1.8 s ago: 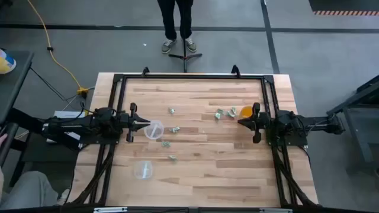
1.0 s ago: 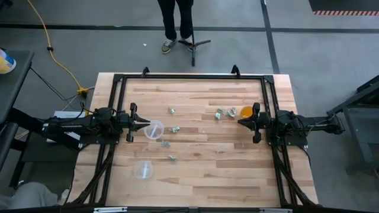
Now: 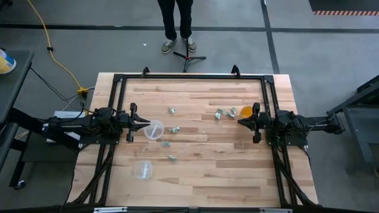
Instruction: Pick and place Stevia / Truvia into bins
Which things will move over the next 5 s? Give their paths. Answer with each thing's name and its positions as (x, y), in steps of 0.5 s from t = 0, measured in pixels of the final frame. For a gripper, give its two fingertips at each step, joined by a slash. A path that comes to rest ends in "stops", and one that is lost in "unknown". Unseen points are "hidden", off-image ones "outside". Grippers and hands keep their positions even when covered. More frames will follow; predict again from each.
black tripod stand: (187, 49) (183, 49) (180, 49) (176, 49) (173, 47) (169, 45) (169, 45) (178, 47) (190, 54) (188, 56) (187, 57)
robot's left gripper: (150, 121)/(150, 125) (150, 121)/(150, 125) (150, 121)/(150, 125) (150, 121)/(150, 125) (150, 121)/(150, 125) (150, 116)/(150, 120) (153, 110)/(153, 123) (173, 123)/(170, 133) (176, 143)/(173, 153) (176, 154)/(174, 163) (175, 157)/(173, 163)
robot's right gripper: (238, 121)/(238, 121) (238, 121)/(238, 121) (238, 121)/(238, 121) (238, 121)/(238, 121) (238, 121)/(238, 121) (238, 118)/(238, 118) (240, 114)/(240, 114) stops

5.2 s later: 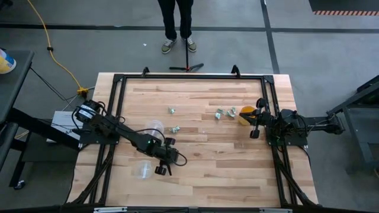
robot's left gripper: (175, 158)/(174, 162) (175, 158)/(174, 160) (158, 167)/(158, 169) (149, 169)/(149, 172) (149, 156)/(149, 160) (169, 141)/(170, 152) (169, 138)/(169, 146) (169, 143)/(168, 148) (166, 145)/(166, 147) (154, 162)/(154, 164) (145, 166)/(145, 169)

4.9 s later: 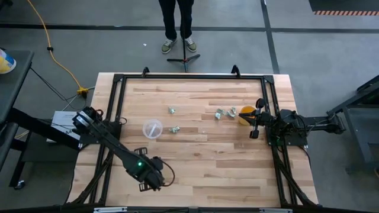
green sweetener packet: (176, 129) (176, 129) hidden hidden hidden hidden hidden hidden hidden hidden (154, 134)
black tripod stand: (184, 50) (184, 50) (184, 50) (184, 49) (187, 47) (189, 44) (189, 44) (188, 44) (187, 44) stops
robot's left gripper: (146, 168)/(147, 170) (154, 149)/(156, 158) (172, 128)/(173, 137) (174, 125)/(173, 133) (175, 126)/(173, 134) (175, 127)/(173, 135) (175, 128)/(173, 134) (175, 130)/(175, 131) (167, 125)/(166, 126) (154, 129)/(154, 132) (162, 123)/(163, 133)

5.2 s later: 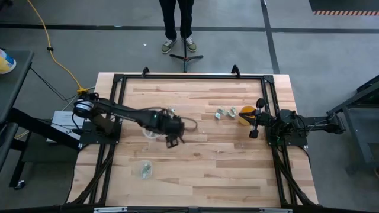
robot's left gripper: (171, 123)/(175, 134) (171, 125)/(176, 132) (171, 128)/(175, 134) (167, 130)/(168, 130) (166, 120)/(167, 121) (171, 126)/(171, 127) (176, 124)/(176, 126) (160, 122)/(160, 124) (156, 120)/(157, 127) (167, 103)/(169, 114) (172, 104)/(172, 113)

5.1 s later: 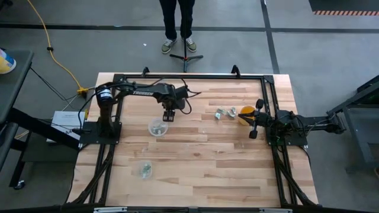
robot's left gripper: (172, 106)/(171, 115) (171, 110)/(170, 114) (169, 109)/(169, 110) (162, 122)/(162, 123) (163, 118)/(163, 125) (170, 105)/(170, 112) (163, 100)/(164, 107) (162, 101)/(163, 108) (156, 103)/(157, 110) (149, 104)/(151, 111) (149, 106)/(151, 112)
robot's right gripper: (238, 115)/(238, 115) (238, 114)/(239, 113) (238, 113)/(239, 113) (238, 113)/(239, 113) (238, 113)/(239, 113) (239, 112)/(239, 112) (236, 106)/(239, 99) (218, 115)/(219, 107) (215, 118)/(216, 111) (217, 120)/(218, 113) (216, 122)/(217, 116)

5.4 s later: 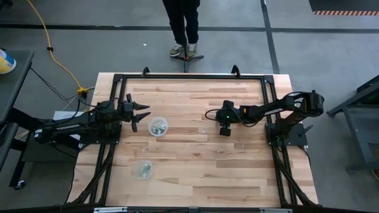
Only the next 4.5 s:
green sweetener packet: hidden hidden (186, 120) (168, 124) (160, 126) stops
robot's right gripper: (216, 120)/(216, 117) (204, 121)/(204, 120) (186, 123)/(186, 123) (169, 125)/(169, 125) (162, 126)/(162, 125) (175, 117)/(175, 111) (211, 111)/(212, 105) (221, 113)/(222, 107) (214, 109)/(214, 109) (181, 118)/(181, 118)

